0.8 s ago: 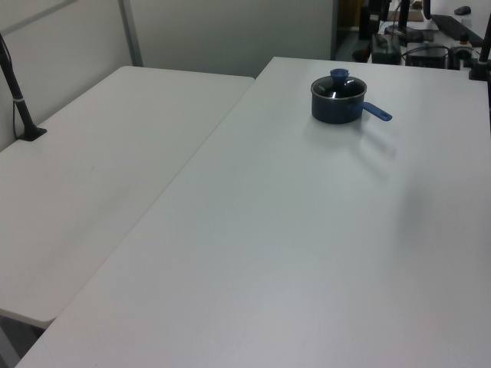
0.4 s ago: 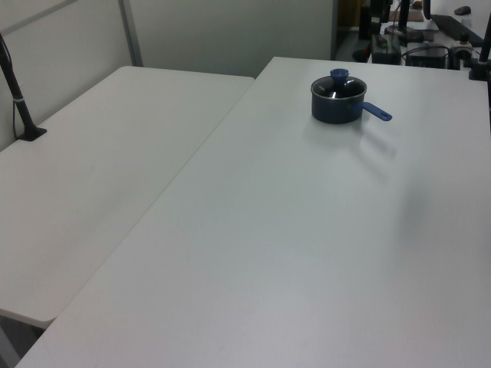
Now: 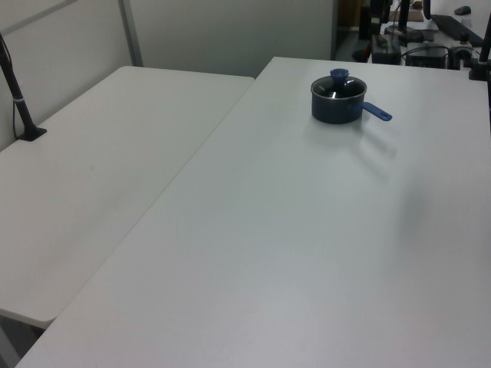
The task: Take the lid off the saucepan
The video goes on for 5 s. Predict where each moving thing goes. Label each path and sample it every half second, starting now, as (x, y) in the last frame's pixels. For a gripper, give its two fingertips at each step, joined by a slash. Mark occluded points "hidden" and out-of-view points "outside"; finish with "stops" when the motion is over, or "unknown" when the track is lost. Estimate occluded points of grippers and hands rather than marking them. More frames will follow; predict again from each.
gripper: (383, 24)/(375, 35) (383, 23)/(375, 35) (387, 25)/(378, 36) (372, 37)/(356, 49) (361, 57)/(335, 62) (361, 71)/(334, 71) (358, 74)/(333, 74) (355, 77)/(330, 77) (355, 74)/(328, 74) (354, 75)/(328, 75) (347, 74)/(329, 75)

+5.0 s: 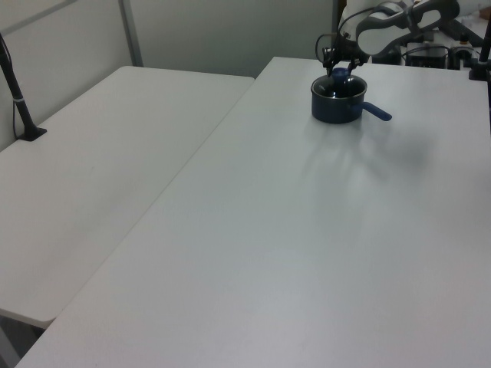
glass lid with blue knob: (339, 84) (341, 83) (341, 82) (341, 83) (341, 82) (333, 75) (331, 93) (345, 136) (352, 164) (352, 171) (352, 171)
gripper: (347, 74)/(329, 75) (342, 58)/(324, 62) (357, 62)/(331, 67) (357, 72)/(331, 78) (350, 76)/(332, 80) (347, 68)/(331, 71) (333, 78)/(319, 86) (350, 128)/(344, 140) (356, 157)/(354, 169) (357, 151)/(351, 168) (351, 103)/(339, 119)

